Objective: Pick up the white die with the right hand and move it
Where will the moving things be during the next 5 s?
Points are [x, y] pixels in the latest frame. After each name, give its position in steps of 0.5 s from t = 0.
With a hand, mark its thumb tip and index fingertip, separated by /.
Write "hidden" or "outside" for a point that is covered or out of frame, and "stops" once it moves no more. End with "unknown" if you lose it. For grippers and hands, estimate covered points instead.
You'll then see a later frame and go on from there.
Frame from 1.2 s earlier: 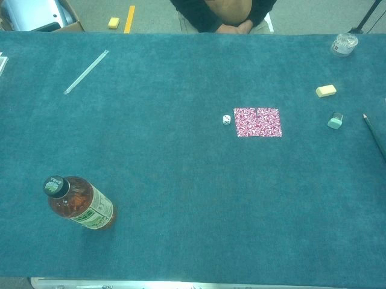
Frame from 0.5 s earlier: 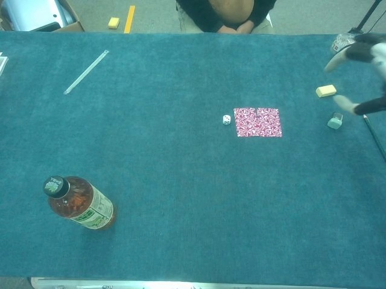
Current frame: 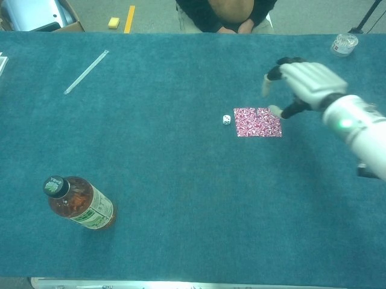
white die: [227, 120] [227, 120] [227, 120] [227, 120] [227, 120] [227, 120] [229, 112] [232, 96] [188, 89] [156, 86] [152, 85]
white robot hand: [270, 108]/[265, 95] [241, 118]/[236, 104] [228, 125]/[224, 114] [230, 124]/[226, 113] [229, 124]/[225, 115] [227, 123]/[224, 115] [228, 116]/[226, 107] [232, 101]/[230, 91] [221, 83]/[213, 54] [267, 78]/[258, 37] [315, 79]/[308, 34]

